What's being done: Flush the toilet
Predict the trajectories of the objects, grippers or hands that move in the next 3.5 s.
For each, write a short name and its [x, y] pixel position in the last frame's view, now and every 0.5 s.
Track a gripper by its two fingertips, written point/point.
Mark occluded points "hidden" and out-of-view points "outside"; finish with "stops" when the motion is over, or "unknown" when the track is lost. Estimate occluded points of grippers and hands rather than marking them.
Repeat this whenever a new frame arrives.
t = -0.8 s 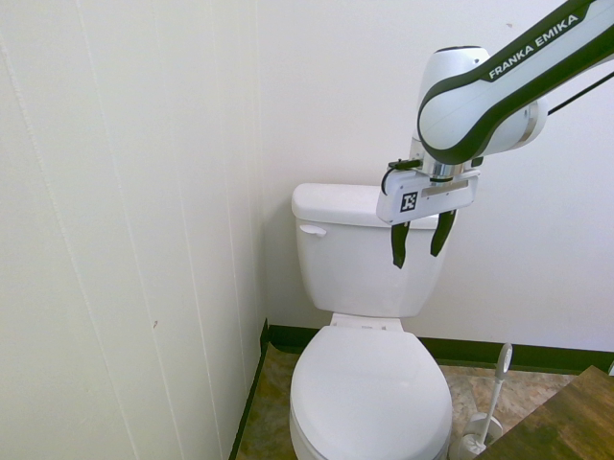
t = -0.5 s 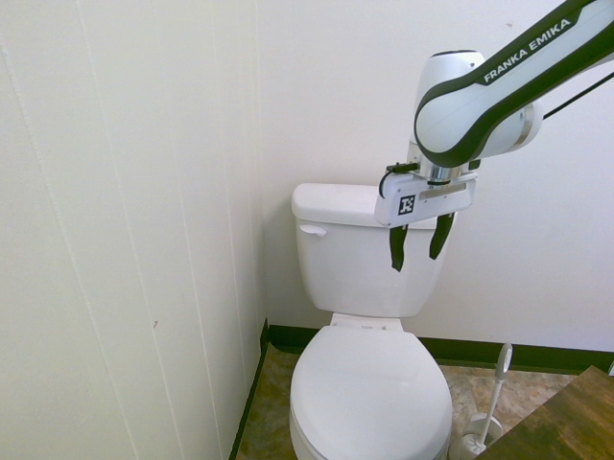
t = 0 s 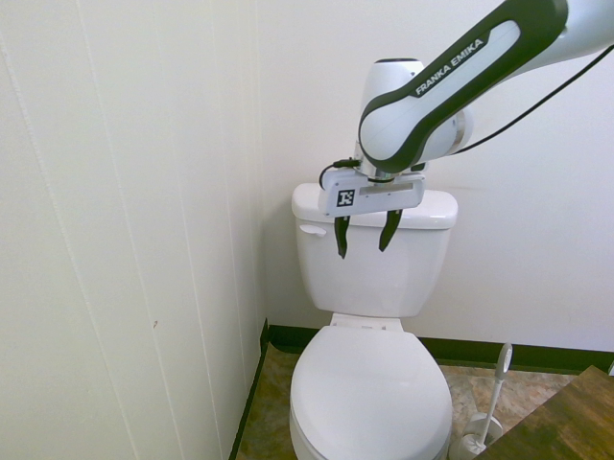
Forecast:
robot gripper: [342, 258]/[382, 251] [306, 242]/[344, 239] [303, 235]/[331, 233] [302, 229]/[320, 228] [301, 223]/[309, 223] [304, 229]/[309, 229] [307, 235]/[309, 235] [306, 236]/[308, 236]

